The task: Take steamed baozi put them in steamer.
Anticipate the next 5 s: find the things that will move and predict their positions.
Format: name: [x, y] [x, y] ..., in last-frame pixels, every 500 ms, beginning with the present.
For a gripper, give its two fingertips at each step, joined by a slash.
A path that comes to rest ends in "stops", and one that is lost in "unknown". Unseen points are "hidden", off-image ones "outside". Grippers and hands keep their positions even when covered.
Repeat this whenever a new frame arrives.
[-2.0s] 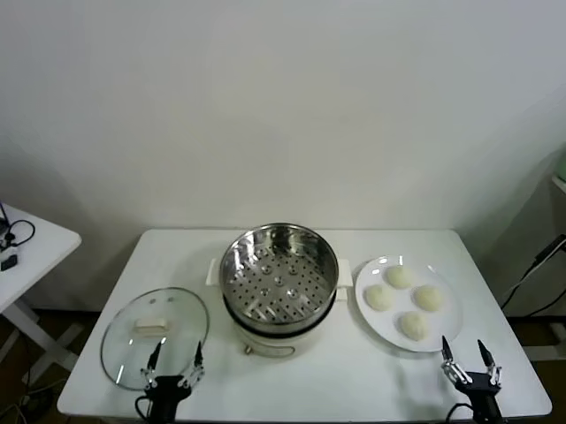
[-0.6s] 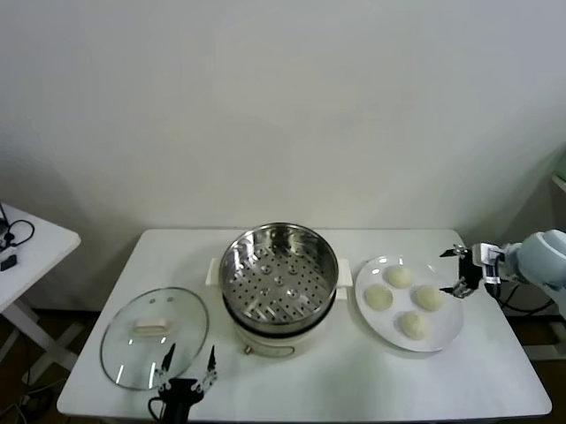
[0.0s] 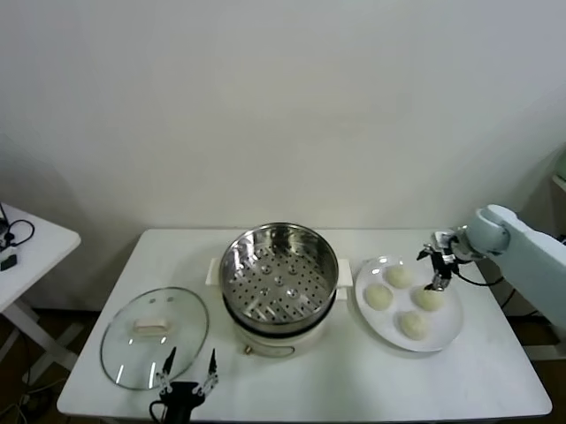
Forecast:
white baozi: [399, 276] [399, 276] [397, 276] [396, 273] [397, 262] [368, 226] [313, 228] [287, 242] [281, 251] stops
robot's left gripper: [174, 350]/[211, 351] [175, 353]/[212, 355] [177, 353]/[214, 356] [176, 354]/[213, 357] [174, 356]/[211, 358] [175, 359]/[212, 361] [175, 359]/[212, 361] [177, 360]/[214, 363] stops
robot's right gripper: [415, 260]/[420, 290] [402, 257]/[408, 285] [398, 260]/[403, 287] [397, 266]/[401, 286] [395, 252]/[401, 273] [353, 209]/[367, 230] [293, 227]/[317, 239] [273, 242]/[297, 248] [268, 248]/[292, 254] [276, 233]/[307, 244] [349, 219]/[370, 245]

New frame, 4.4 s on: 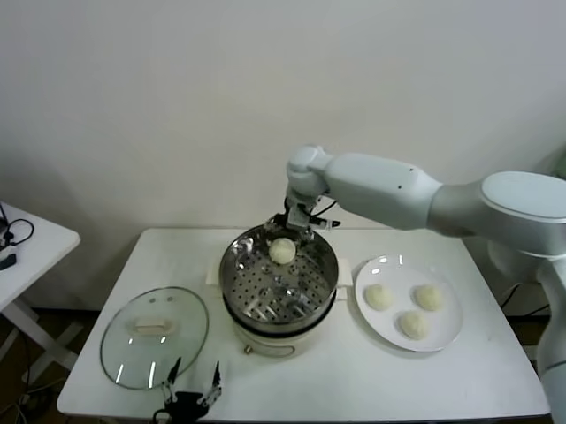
white baozi: [378, 297] [378, 297] [378, 297] [379, 295] [379, 292] [379, 288] [356, 273] [317, 250] [277, 260] [252, 273] [248, 277]
robot's right gripper: [271, 238]/[302, 248] [341, 215]/[364, 240] [368, 251]/[379, 280] [372, 278]/[379, 307] [374, 284]/[380, 311] [375, 284]/[379, 305] [370, 254]/[375, 276] [316, 233]/[321, 259] [265, 255]/[272, 279] [246, 265]/[252, 288] [246, 259]/[256, 290]

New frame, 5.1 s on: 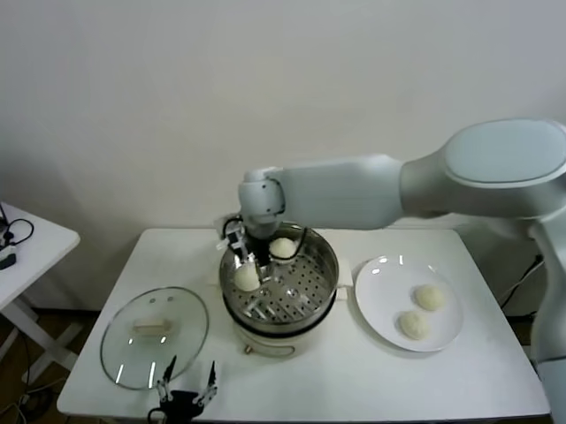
white baozi: [414, 325] [414, 325] [414, 325] [414, 325] [413, 324] [412, 322] [409, 299] [362, 294] [315, 289] [278, 288] [277, 301]
robot's right gripper: [253, 255]/[264, 286] [346, 248]/[361, 279] [394, 286]/[408, 318] [407, 303]/[419, 335] [410, 307]/[420, 338] [411, 313]/[418, 335] [404, 289]/[414, 310] [360, 231]/[379, 251] [297, 251]/[321, 264] [263, 288]/[288, 294] [263, 302]/[288, 306]

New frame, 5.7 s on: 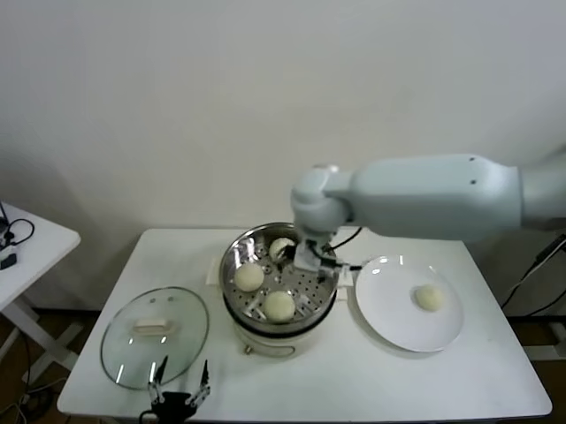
white baozi: [429, 298] [429, 298] [429, 298] [429, 297] [429, 297] [428, 295] [417, 271] [369, 244] [344, 250] [325, 263] [307, 277]
robot's right gripper: [281, 277]/[318, 288] [370, 252]/[396, 280] [410, 268]/[425, 299] [428, 278]/[439, 308] [428, 281]/[438, 310] [427, 286]/[434, 308] [418, 267]/[427, 289] [371, 227]/[380, 251] [332, 244]/[340, 268] [310, 262]/[317, 286] [305, 263]/[313, 293]

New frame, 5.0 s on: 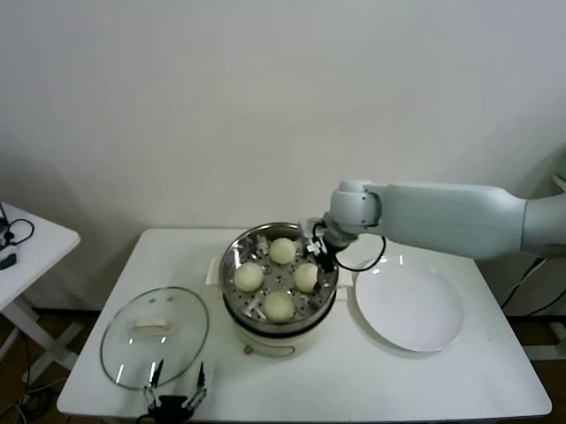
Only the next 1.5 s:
robot's left gripper: [161, 363]/[200, 365] [161, 359]/[199, 361] [167, 356]/[205, 359] [167, 351]/[205, 353]
robot's right gripper: [305, 263]/[313, 293] [321, 222]/[326, 256] [341, 171]/[324, 201] [398, 173]/[366, 189]

